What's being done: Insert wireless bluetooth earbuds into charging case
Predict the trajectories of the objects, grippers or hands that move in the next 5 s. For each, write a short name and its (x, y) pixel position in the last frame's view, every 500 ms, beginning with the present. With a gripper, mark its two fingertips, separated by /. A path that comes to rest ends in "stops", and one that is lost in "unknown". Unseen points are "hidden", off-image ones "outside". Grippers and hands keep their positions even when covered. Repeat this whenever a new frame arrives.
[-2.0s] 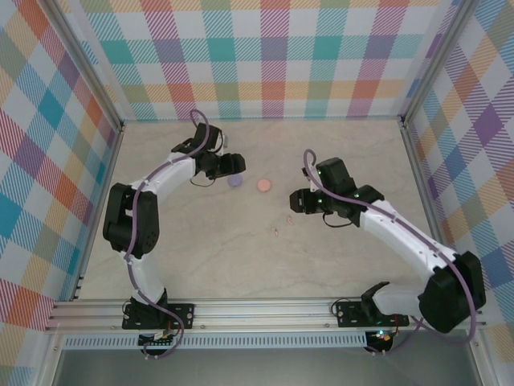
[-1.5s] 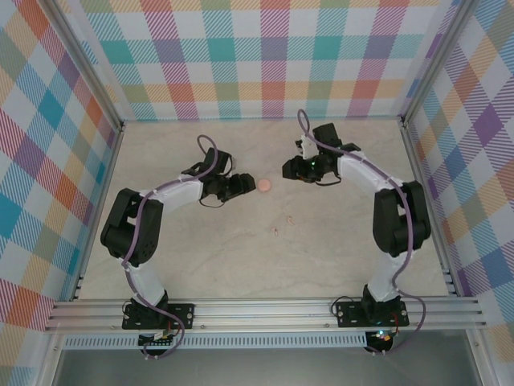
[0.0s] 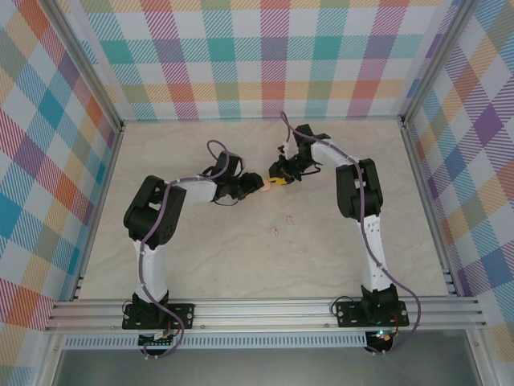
pink round charging case: (264, 185) (264, 185) (265, 185) (264, 178) (262, 167) (270, 175) (276, 188) (278, 191) stops
robot's left gripper: (255, 190)/(263, 186) (258, 188)/(266, 184) (260, 187)/(266, 184) (261, 188)/(264, 186) (257, 165)/(261, 164) (267, 176)/(271, 179) (273, 185)/(275, 189) (275, 188)/(278, 194) (276, 189)/(278, 194) (276, 189)/(279, 197) (277, 191)/(280, 199)
robot's right gripper: (269, 180)/(273, 182) (269, 181)/(272, 183) (269, 182)/(272, 183) (274, 180)/(281, 183) (293, 165)/(300, 167) (298, 175)/(303, 174) (288, 188)/(292, 183) (283, 191)/(286, 187) stops

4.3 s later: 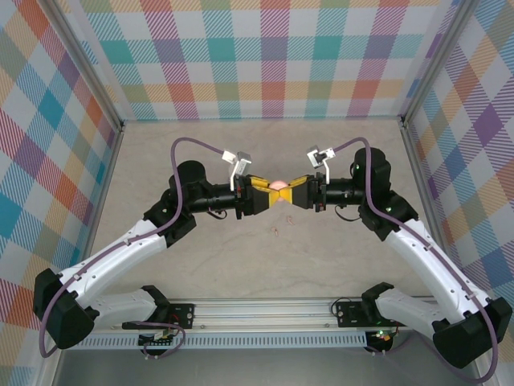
pink round charging case: (279, 191) (279, 191) (280, 192) (281, 194) (281, 194) (280, 194) (280, 195) (281, 195) (283, 196) (282, 198) (282, 201)
robot's left gripper: (276, 187)/(279, 194) (276, 190)/(279, 198) (277, 192)/(280, 199) (279, 197)/(280, 200) (279, 196)/(280, 199) (279, 196)/(280, 200) (279, 196)/(280, 201) (279, 196)/(281, 200) (281, 197)/(282, 202) (281, 198)/(282, 204) (281, 202)/(282, 207)
robot's right gripper: (282, 190)/(283, 187) (283, 190)/(284, 187) (282, 192)/(283, 189) (282, 196)/(284, 191) (287, 194)/(291, 188) (287, 192)/(289, 189) (287, 193)/(288, 190) (285, 197)/(288, 192) (286, 198)/(291, 192) (290, 194)/(296, 187) (292, 191)/(300, 184)

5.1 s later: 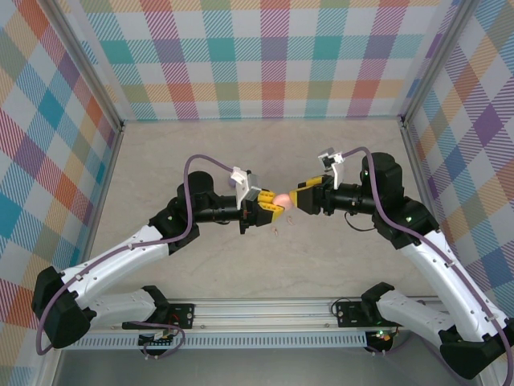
pink round charging case: (282, 202) (282, 202) (283, 202) (284, 203) (280, 202) (273, 197) stops
robot's left gripper: (281, 202)/(282, 208) (279, 199)/(281, 204) (281, 202)/(282, 208) (282, 209)/(283, 214) (279, 206)/(281, 212) (268, 200)/(270, 206) stops
robot's right gripper: (292, 191)/(301, 184) (290, 196)/(298, 188) (288, 196)/(297, 189) (291, 188)/(302, 182) (300, 184)/(317, 182) (296, 201)/(305, 201) (291, 217)/(300, 215) (287, 217)/(296, 215) stops

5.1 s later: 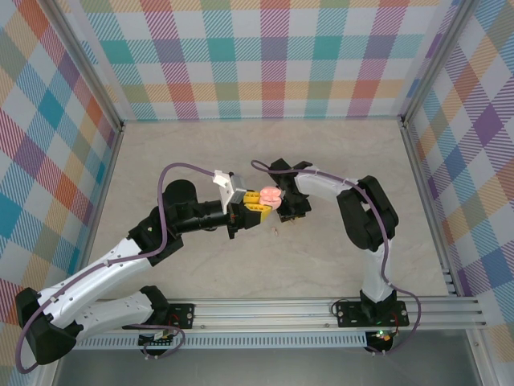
pink round charging case: (270, 198) (269, 198) (270, 195) (267, 194) (267, 192) (275, 191) (281, 191) (284, 193) (284, 192) stops
pink wireless earbud: (290, 220) (292, 221) (304, 220) (302, 208) (300, 195) (298, 189) (293, 188) (290, 188) (287, 188) stops
robot's left gripper: (267, 201)/(269, 207) (266, 201)/(268, 207) (267, 198)/(270, 203) (261, 198)/(264, 201) (264, 195)/(267, 197) (273, 192)/(276, 195) (280, 194)/(282, 198) (283, 196)/(286, 200) (283, 195)/(285, 198) stops
robot's right gripper: (288, 218)/(295, 216) (292, 216)/(295, 216) (305, 215)/(307, 215) (303, 207)/(305, 208) (301, 188)/(303, 189) (301, 181)/(302, 181) (296, 179)/(298, 178) (293, 177)/(295, 176) (291, 176)/(293, 174) stops

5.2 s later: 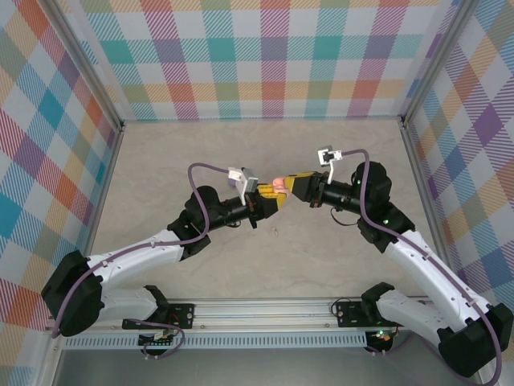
robot's right gripper: (288, 177)/(290, 176) (287, 177)/(289, 176) (287, 177)/(289, 176) (286, 178)/(288, 177) (284, 178)/(287, 177) (285, 179)/(287, 178) (285, 180)/(288, 179) (285, 183)/(290, 181) (284, 185)/(292, 181) (289, 183)/(299, 178) (293, 185)/(299, 182)

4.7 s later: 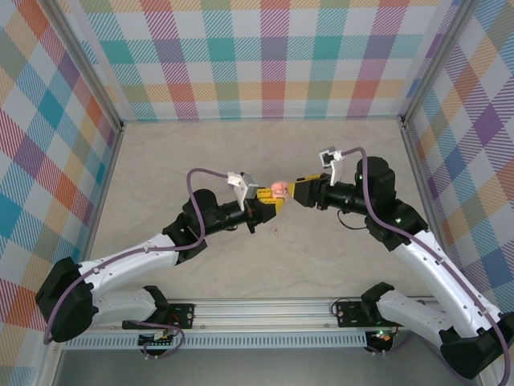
pink round charging case: (280, 191) (280, 193) (281, 194) (281, 194) (282, 195) (281, 195) (280, 195) (279, 195) (275, 193) (267, 189) (259, 188)
pink wireless earbud: (285, 191) (286, 193) (286, 193) (286, 193) (286, 194) (285, 194) (284, 194) (284, 194) (280, 192) (273, 188) (265, 187)
robot's left gripper: (279, 195)/(282, 199) (279, 195)/(282, 200) (280, 196)/(282, 201) (280, 198)/(282, 203) (280, 199)/(282, 204) (280, 199)/(282, 204) (279, 198)/(281, 202) (278, 198)/(281, 202) (272, 197)/(275, 202) (266, 195)/(268, 200) (257, 195)/(260, 200)
robot's right gripper: (291, 183)/(299, 179) (293, 185)/(298, 183) (291, 186)/(297, 184) (295, 185)/(300, 183) (291, 184)/(295, 182) (286, 187)/(289, 185) (285, 191)/(289, 189) (285, 191)/(292, 188) (305, 186)/(316, 185) (287, 203)/(297, 203) (279, 217)/(288, 217)

